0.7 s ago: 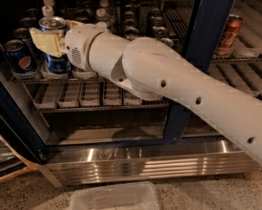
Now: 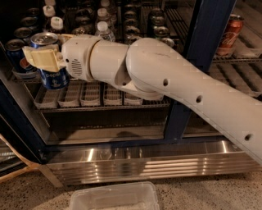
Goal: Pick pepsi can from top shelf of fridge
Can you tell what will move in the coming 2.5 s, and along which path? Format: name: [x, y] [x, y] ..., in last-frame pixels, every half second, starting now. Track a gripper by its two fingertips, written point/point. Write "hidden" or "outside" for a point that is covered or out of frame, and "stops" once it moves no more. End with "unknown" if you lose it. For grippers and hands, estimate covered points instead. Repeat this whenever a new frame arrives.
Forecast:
blue pepsi can: [50, 61] [41, 101] [32, 141] [27, 167] [30, 165] [51, 145]
robot gripper: [25, 53]/[44, 40] [15, 101]/[31, 78] [6, 149]/[19, 116] [0, 180]/[12, 141] [0, 179]/[16, 139] [21, 152]/[41, 118]

